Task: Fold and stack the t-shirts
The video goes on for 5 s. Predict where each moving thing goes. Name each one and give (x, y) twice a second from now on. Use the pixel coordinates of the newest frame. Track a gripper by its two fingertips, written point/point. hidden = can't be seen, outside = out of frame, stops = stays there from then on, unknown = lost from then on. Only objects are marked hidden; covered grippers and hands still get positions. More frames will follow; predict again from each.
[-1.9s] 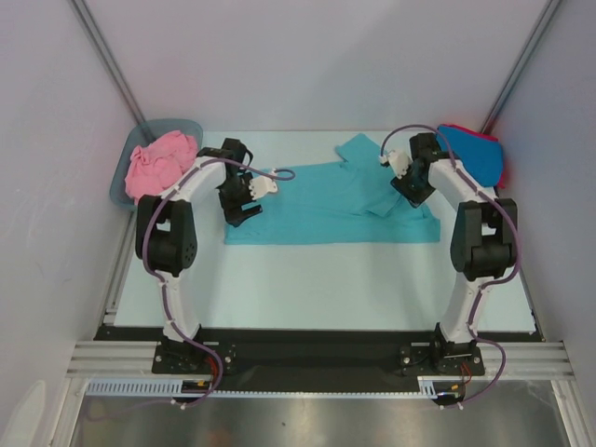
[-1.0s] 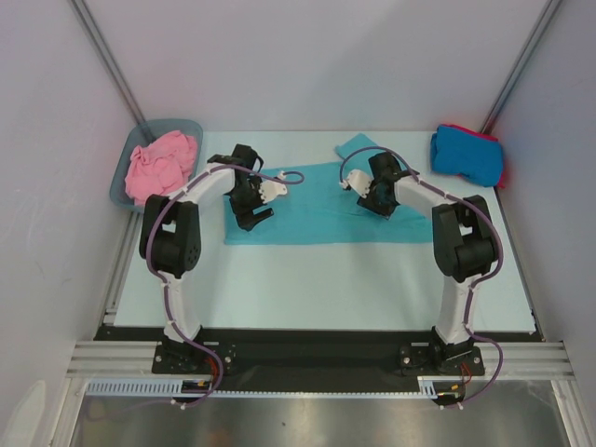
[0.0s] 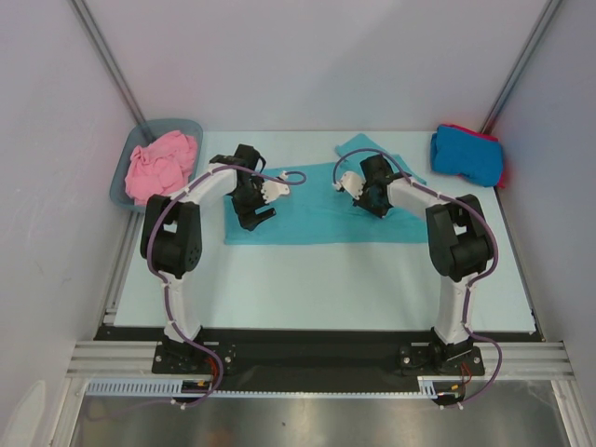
robot's left gripper: (246, 208)/(253, 230) (248, 209)/(255, 230) (248, 209)/(255, 230) (248, 209)/(255, 231) (246, 217)/(252, 238) (244, 219)/(250, 241) (246, 219)/(251, 241) (246, 218)/(252, 241) (245, 224)/(250, 246) (243, 235)/(246, 250) (242, 237)/(243, 243)
robot's right gripper: (378, 212)/(378, 212) (375, 198)/(375, 198) (367, 201)/(370, 189) (382, 200)/(389, 186) (407, 208)/(420, 199) (408, 198)/(418, 196) (411, 200)/(418, 201) (409, 205)/(415, 206) (411, 205)/(417, 205) (413, 198)/(419, 199) (412, 199)/(418, 200)

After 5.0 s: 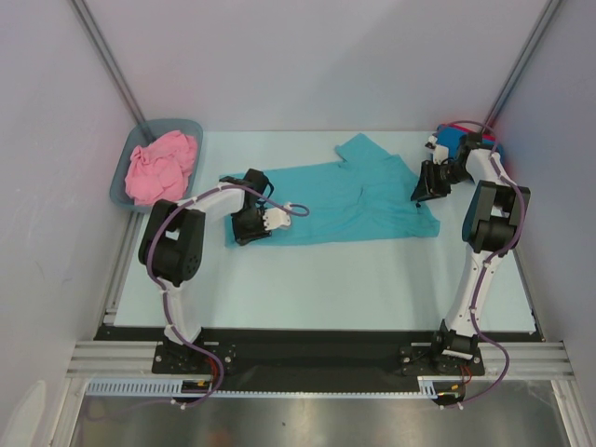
robot's left gripper: (242, 235)/(243, 245) (231, 196)/(239, 212) (241, 214)/(250, 221) (236, 197)/(246, 204) (227, 202)/(237, 208) (224, 201)/(234, 207) (227, 201)/(236, 207) (232, 203)/(241, 209) stops

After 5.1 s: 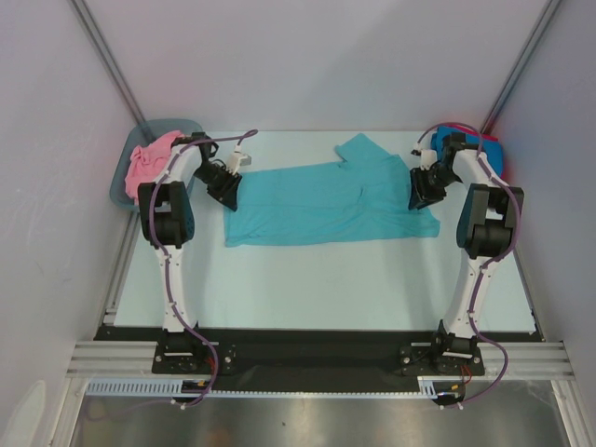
robot's left gripper: (233, 207)/(237, 210) (234, 206)/(234, 206) (234, 206)/(234, 206) (234, 206)/(234, 206) (232, 202)/(232, 202) (233, 204)/(233, 204) (237, 205)/(237, 205) (235, 205)/(235, 205) (232, 203)/(232, 203) (227, 197)/(227, 197) (224, 200)/(224, 200)
robot's right gripper: (409, 208)/(417, 207) (407, 209)/(415, 208) (410, 209)/(417, 208) (418, 212)/(426, 211) (422, 214)/(427, 213) (428, 214)/(431, 214) stops

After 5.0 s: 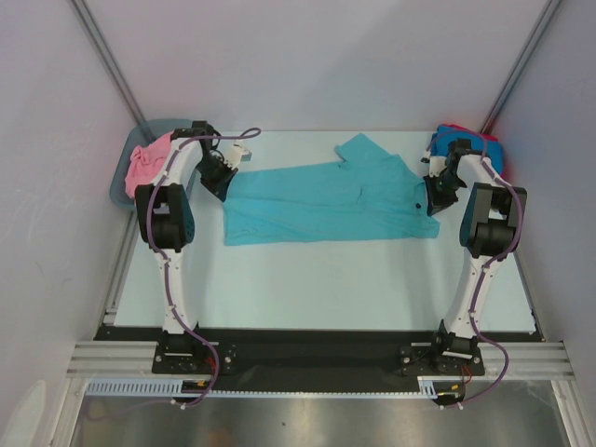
robot's left gripper: (224, 200)/(224, 200) (218, 198)/(224, 203) (217, 197)/(228, 206) (227, 215)/(236, 223) (229, 212)/(237, 220) (228, 215)/(236, 221) (231, 219)/(231, 219) (231, 218)/(231, 218) (225, 215)/(225, 215) (217, 212)/(225, 218) (217, 213)/(225, 221)

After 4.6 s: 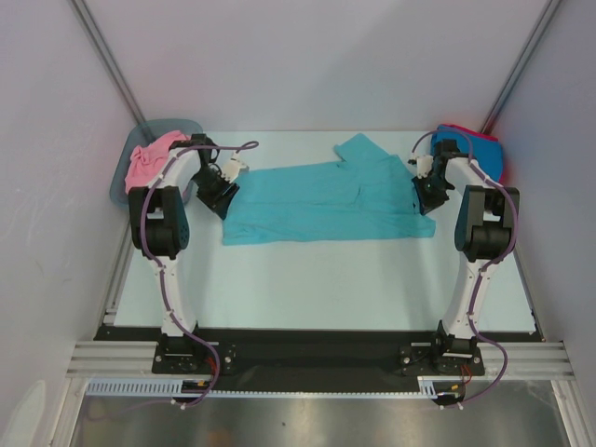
teal t-shirt: (334, 200) (334, 200) (334, 200) (334, 200) (334, 200) (334, 200) (333, 202) (330, 203) (325, 205) (321, 206) (320, 207)
robot's left gripper: (216, 211)/(225, 219) (219, 216)/(227, 225) (228, 232)/(233, 244) (225, 232)/(229, 242) (227, 239)/(228, 243) (229, 246)/(229, 246) (226, 249)/(226, 249) (222, 252)/(222, 252) (212, 257)/(212, 257) (199, 236)/(202, 259) (210, 204)/(221, 228)
robot's right gripper: (421, 213)/(422, 213) (419, 214)/(423, 213) (419, 216)/(423, 214) (419, 216)/(423, 215) (419, 217)/(422, 216) (419, 217)/(422, 216) (423, 217)/(426, 216) (425, 217)/(428, 216) (425, 217)/(428, 216) (422, 215)/(426, 214) (412, 175)/(420, 173)

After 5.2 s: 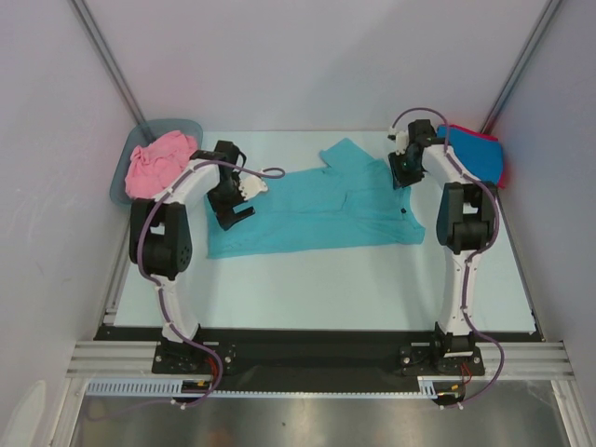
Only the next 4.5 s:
robot's left gripper: (216, 205)/(227, 229) (220, 203)/(231, 228) (220, 203)/(231, 227) (221, 203)/(232, 227) (224, 202)/(234, 227) (225, 203)/(235, 228) (213, 186)/(233, 206) (216, 177)/(237, 194) (226, 195)/(231, 226) (226, 222)/(224, 253)
robot's right gripper: (396, 187)/(402, 186) (393, 186)/(399, 185) (393, 189)/(398, 187) (396, 189)/(396, 189) (398, 184)/(398, 184) (401, 181)/(401, 181) (401, 174)/(424, 163) (383, 177)/(397, 168) (390, 216)/(397, 198) (405, 254)/(406, 234)

